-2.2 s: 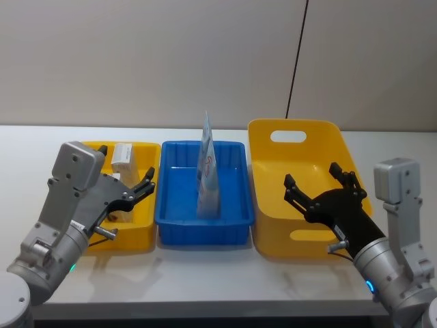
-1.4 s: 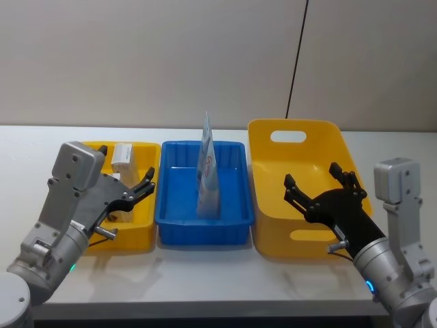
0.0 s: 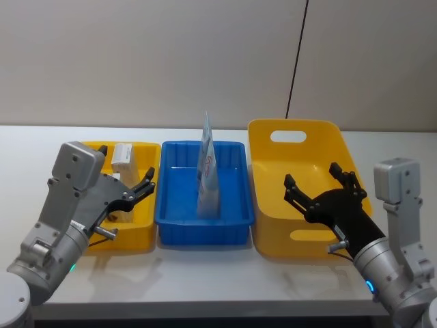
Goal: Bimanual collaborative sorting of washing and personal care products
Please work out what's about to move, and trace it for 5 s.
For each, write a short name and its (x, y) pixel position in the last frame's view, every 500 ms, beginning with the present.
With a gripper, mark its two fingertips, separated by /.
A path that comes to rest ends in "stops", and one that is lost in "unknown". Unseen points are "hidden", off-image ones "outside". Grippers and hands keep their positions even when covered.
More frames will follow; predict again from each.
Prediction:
robot's left gripper: (106, 149)/(150, 170) (106, 149)/(150, 171) (107, 157)/(150, 177) (105, 172)/(147, 189) (100, 169)/(143, 183) (96, 175)/(138, 186) (95, 182)/(136, 194) (92, 183)/(132, 194) (95, 182)/(135, 192) (95, 185)/(135, 193) (95, 187)/(135, 195)

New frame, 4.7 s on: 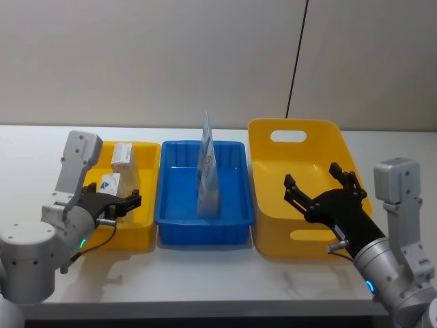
white soap box: (116, 197) (117, 197) (118, 197) (119, 190) (121, 174) (130, 155) (153, 132) (176, 117) (199, 138) (208, 174) (209, 196)
robot's left gripper: (95, 186)/(135, 194) (95, 187)/(135, 195) (104, 189)/(126, 193) (108, 190)/(122, 192) (108, 169)/(123, 174) (117, 135)/(131, 143) (139, 102)/(152, 114) (170, 96)/(181, 110) (193, 116)/(201, 133) (204, 153)/(209, 170) (202, 174)/(206, 192)

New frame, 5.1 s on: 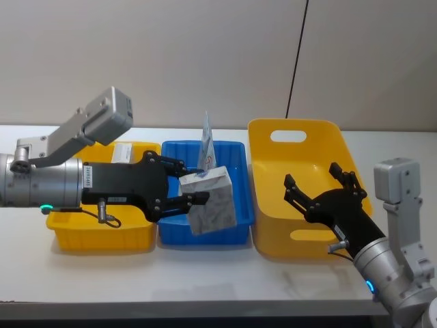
white soap box: (208, 200) (211, 211) (212, 215) stops
robot's left gripper: (203, 177)/(206, 194) (206, 187)/(209, 205) (207, 191)/(210, 209) stops
robot's right gripper: (288, 176)/(332, 164) (288, 176)/(332, 164) (282, 174)/(325, 159) (274, 177)/(312, 155) (274, 191)/(304, 159) (280, 218)/(298, 175) (275, 248)/(281, 198) (256, 249)/(263, 198) (243, 247)/(251, 198) (230, 242)/(238, 195) (215, 238)/(223, 193)

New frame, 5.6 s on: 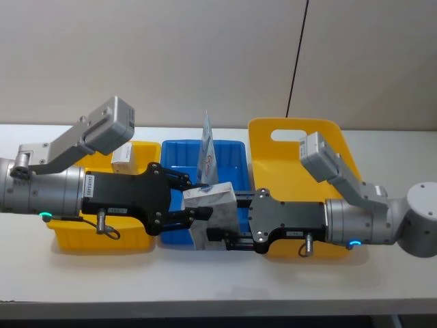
white soap box: (212, 216) (214, 215) (216, 214) (225, 207) (246, 190) (270, 165) (292, 147) (312, 136) (327, 138) (324, 160) (313, 185)
robot's left gripper: (208, 192)/(210, 211) (208, 192)/(210, 211) (207, 182)/(212, 222) (197, 169)/(207, 217) (175, 152)/(195, 194) (148, 137)/(178, 172) (120, 128)/(157, 156) (109, 127)/(148, 151) (104, 126)/(144, 150) stops
robot's right gripper: (207, 231)/(212, 202) (208, 226)/(211, 210) (208, 226)/(211, 210) (219, 222)/(223, 206) (240, 203)/(246, 188) (262, 174)/(272, 163) (284, 155)/(296, 146) (304, 144)/(318, 138) (320, 144)/(335, 141) (325, 155)/(340, 154) (315, 160)/(350, 157)

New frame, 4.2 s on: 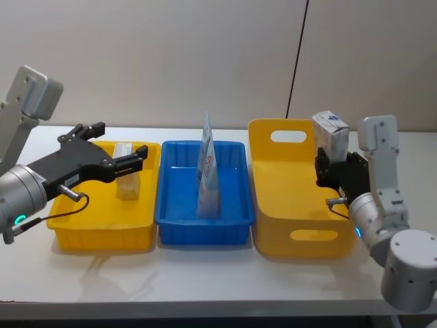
white soap box: (331, 141) (320, 173) (309, 184) (297, 182) (290, 180) stops
robot's right gripper: (323, 149)/(339, 146) (321, 158)/(344, 155) (311, 162)/(354, 158) (307, 161)/(350, 157) (280, 159)/(323, 153) (238, 166)/(280, 157) (217, 171)/(259, 162) (205, 172)/(246, 162) (202, 169)/(243, 157) (200, 170)/(239, 157) (205, 169)/(230, 160)

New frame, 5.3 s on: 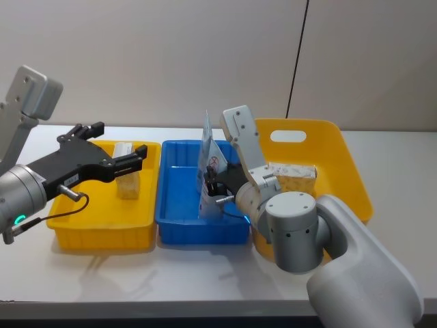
light blue and white tube: (213, 182) (218, 182) (225, 176) (242, 136) (282, 109) (308, 108) (312, 147) (313, 200) (313, 203) (312, 206) (312, 208)
robot's right gripper: (211, 167)/(224, 163) (216, 166)/(220, 165) (224, 153)/(227, 152) (246, 112)/(250, 112) (294, 76)/(297, 76) (317, 81)/(319, 81) (321, 108)/(324, 107) (316, 119)/(333, 115) (305, 124)/(342, 115) (287, 126)/(326, 114) (264, 141)/(300, 125)

